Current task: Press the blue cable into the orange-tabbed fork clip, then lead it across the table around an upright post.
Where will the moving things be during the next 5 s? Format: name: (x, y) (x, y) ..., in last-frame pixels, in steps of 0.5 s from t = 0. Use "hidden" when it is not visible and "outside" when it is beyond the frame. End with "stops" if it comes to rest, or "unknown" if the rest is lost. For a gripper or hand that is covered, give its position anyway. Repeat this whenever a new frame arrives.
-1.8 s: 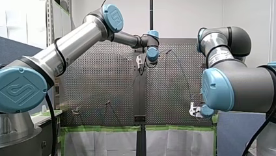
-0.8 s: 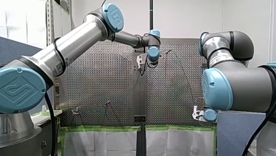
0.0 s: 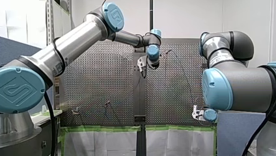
robot's left gripper: (155, 64) (157, 65) (155, 63) (154, 59) (162, 49) (167, 48) (165, 48) (161, 48) (161, 48) (161, 48) (157, 40)

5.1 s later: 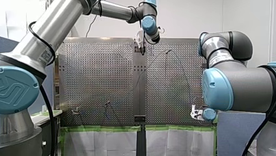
robot's left gripper: (156, 38) (152, 29) (147, 19) (141, 13) (144, 32) (142, 39) (135, 49) (131, 60) (125, 69) (119, 80) (115, 91)

